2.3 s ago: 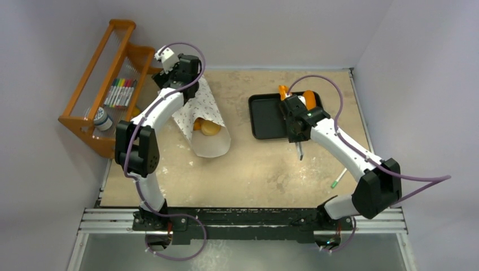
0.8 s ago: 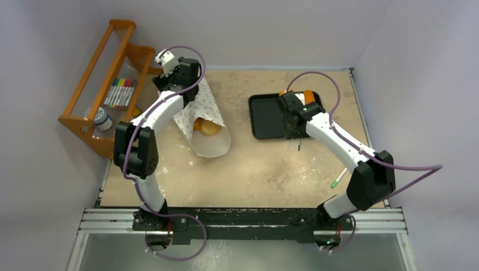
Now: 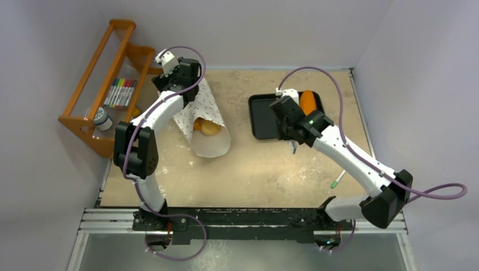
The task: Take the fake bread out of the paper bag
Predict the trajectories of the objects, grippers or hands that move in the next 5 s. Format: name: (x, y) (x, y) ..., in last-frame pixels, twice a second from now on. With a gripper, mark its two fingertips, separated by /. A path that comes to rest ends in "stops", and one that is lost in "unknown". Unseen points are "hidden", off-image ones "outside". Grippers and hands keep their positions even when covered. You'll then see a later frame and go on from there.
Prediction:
metal tongs: (288, 127) (262, 160) (241, 152) (220, 144) (215, 140) (212, 138) (208, 135) (208, 136) (214, 138) (226, 147) (247, 162)
small round bun: (210, 127) (210, 127) (210, 127) (210, 127) (210, 127) (210, 127) (210, 127) (209, 127) hidden hidden (223, 133)
robot's left gripper: (162, 88)/(180, 75) (161, 90)/(179, 78) (158, 92)/(176, 79) (157, 92)/(175, 79) stops
robot's right gripper: (283, 132)/(290, 131) (261, 165)/(267, 163) (241, 181)/(247, 176) (230, 160)/(236, 155) (226, 152)/(233, 145) (223, 151)/(229, 144) (221, 151)/(227, 143) (228, 151)/(232, 145) (230, 148)/(233, 144) (226, 152)/(230, 148) (250, 167)/(255, 165)

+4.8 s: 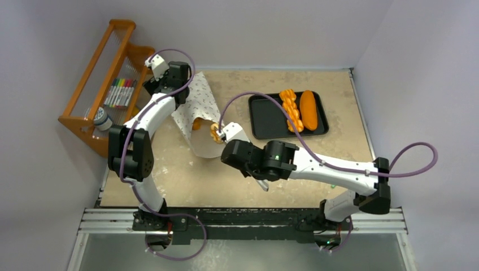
metal tongs: (242, 160) (255, 164) (266, 153) (267, 136) (268, 124) (266, 126) (267, 127) (270, 129) (274, 130) (276, 131) (278, 132)
small round bun: (217, 133) (236, 134) (256, 122) (260, 108) (262, 98) (260, 103) (260, 105) (262, 107) (264, 108) (265, 109) (266, 112)
robot's right gripper: (242, 163)/(246, 160) (255, 168)/(260, 166) (265, 155)/(270, 155) (270, 128)/(274, 129) (263, 127)/(267, 128) (262, 128)/(265, 130) (261, 128)/(268, 131) (266, 130)/(272, 133) (269, 132)/(276, 136) (272, 134)/(278, 137) (275, 135)/(282, 139)

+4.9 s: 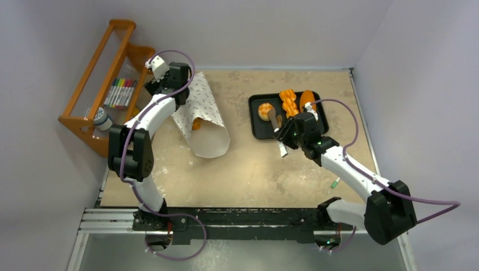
metal tongs: (278, 133) (282, 131) (264, 136) (249, 152) (239, 160) (231, 159) (223, 147) (218, 142) (214, 136) (213, 133) (221, 136)
robot's right gripper: (274, 135)/(281, 139) (279, 133)/(285, 137) (255, 135)/(263, 136) (247, 158)/(254, 155) (238, 168)/(246, 164) (225, 168)/(233, 163) (222, 154)/(230, 149) (214, 151)/(221, 145) (213, 147)/(221, 141) (211, 144)/(219, 139) (215, 142)/(219, 139)

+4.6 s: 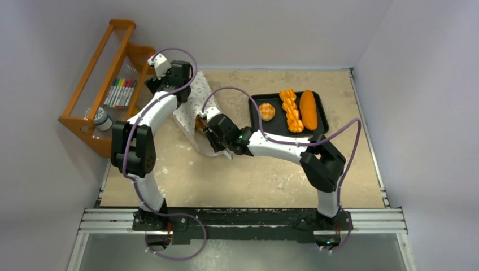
patterned white paper bag: (199, 115) (201, 114) (204, 113) (206, 112) stops
metal tongs: (213, 132) (224, 138) (235, 144) (249, 152) (266, 161) (278, 162) (283, 157) (282, 149) (281, 141) (282, 139) (281, 143)
striped croissant: (198, 117) (207, 120) (215, 124) (225, 127) (243, 128) (265, 128) (278, 125) (279, 121) stops
robot's right gripper: (213, 143)/(218, 140) (218, 143)/(222, 140) (232, 153)/(236, 150) (246, 156)/(251, 153) (267, 166)/(271, 164) (281, 164)/(287, 163) (281, 158)/(287, 158) (276, 139)/(281, 138) (277, 149)/(285, 149) stops

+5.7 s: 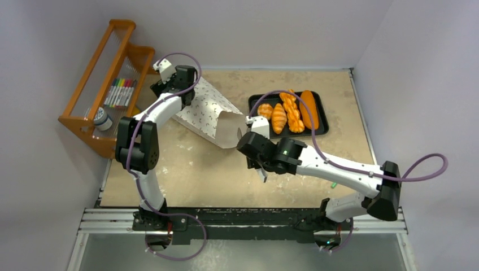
patterned white paper bag: (209, 112) (204, 111) (200, 113) (195, 118) (196, 117) (196, 117) (197, 117) (197, 115) (194, 113) stops
metal tongs: (252, 154) (230, 144) (215, 140) (209, 143) (203, 136) (199, 131) (196, 129) (194, 126) (189, 123) stops
robot's right gripper: (251, 158)/(259, 156) (228, 150)/(235, 147) (200, 146)/(207, 142) (208, 153)/(214, 149) (210, 150)/(217, 146) (204, 139)/(211, 135) (200, 141)/(207, 136) (197, 144)/(204, 139) (198, 143)/(205, 138) (199, 140)/(206, 134) (197, 134)/(203, 129)

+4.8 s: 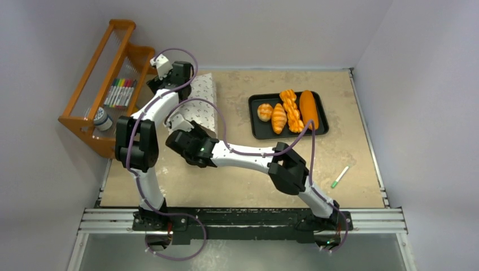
patterned white paper bag: (192, 111) (196, 110) (201, 109) (204, 114) (205, 116) (205, 117) (206, 116) (208, 115) (212, 114) (216, 113) (216, 113)
metal tongs: (187, 120) (195, 124) (203, 129) (218, 145) (239, 164) (251, 173) (258, 170) (261, 158) (269, 139) (283, 124) (288, 120)
thick orange bread chunk: hidden hidden hidden hidden (222, 140) (228, 144) (236, 138) (246, 122) (267, 99) (291, 84) (297, 85)
robot's right gripper: (197, 136)/(204, 130) (202, 132)/(202, 132) (213, 139)/(216, 137) (225, 153)/(227, 151) (242, 170)/(244, 168) (257, 186)/(260, 184) (260, 181)/(264, 179) (264, 172)/(268, 171) (267, 144)/(271, 144) (286, 131)/(289, 132) (287, 121)/(290, 122)

